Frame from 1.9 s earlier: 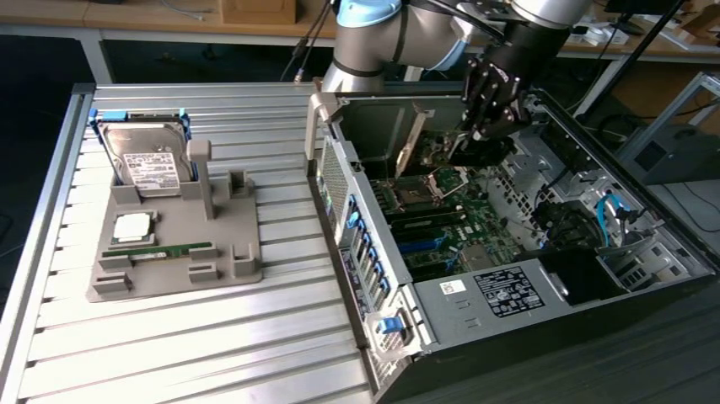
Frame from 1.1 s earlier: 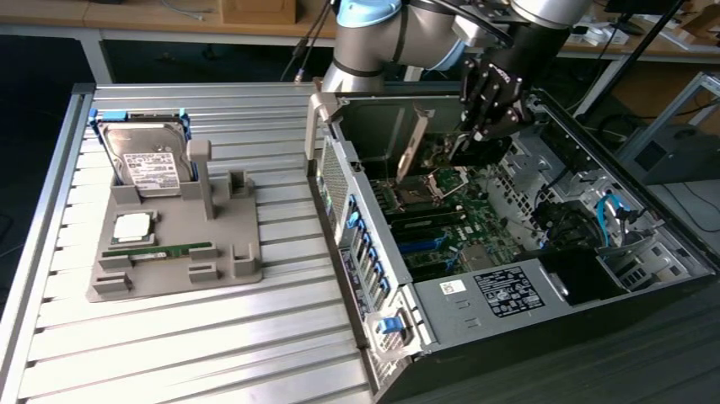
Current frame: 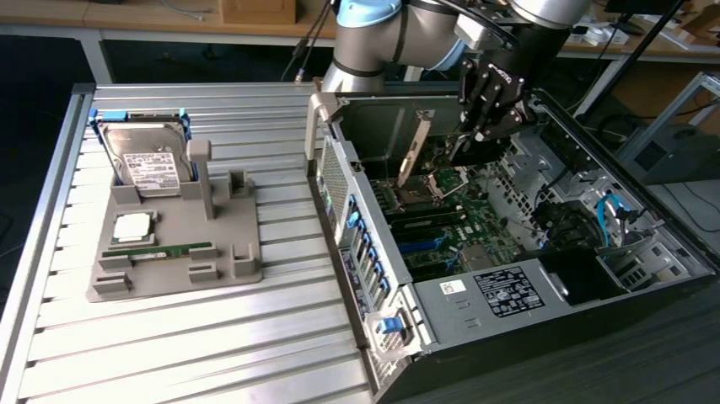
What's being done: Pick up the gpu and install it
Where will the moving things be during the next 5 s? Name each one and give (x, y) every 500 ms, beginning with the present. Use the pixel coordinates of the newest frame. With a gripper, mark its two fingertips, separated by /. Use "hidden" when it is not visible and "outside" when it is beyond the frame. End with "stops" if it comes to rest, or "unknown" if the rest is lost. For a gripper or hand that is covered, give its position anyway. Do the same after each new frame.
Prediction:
graphics card with metal bracket: (456, 148) (456, 149) (456, 150) (456, 153) (457, 155) (458, 158) (459, 161) (459, 163) stops
gripper: (467, 139)/(474, 148) (467, 139)/(474, 148) (468, 141)/(474, 149) (469, 144)/(476, 152) (470, 146)/(477, 155) (471, 149)/(478, 157) (472, 151)/(478, 159) (472, 152)/(479, 161) stops

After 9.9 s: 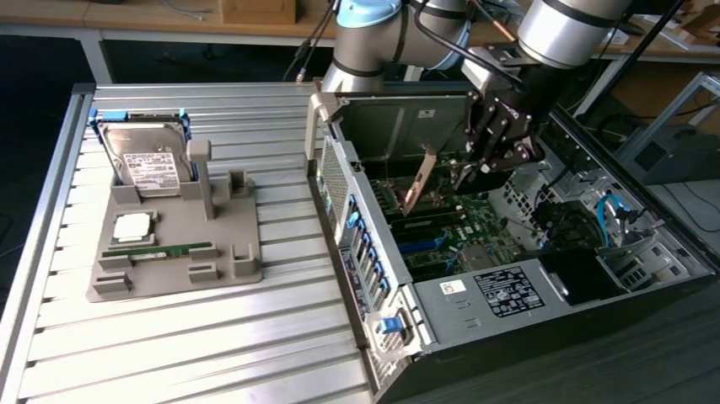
gripper: (473, 169)/(480, 178) (473, 170)/(480, 179) (473, 172)/(480, 181) (473, 173)/(480, 182) (473, 174)/(480, 183) (473, 176)/(480, 185) (473, 177)/(480, 186) stops

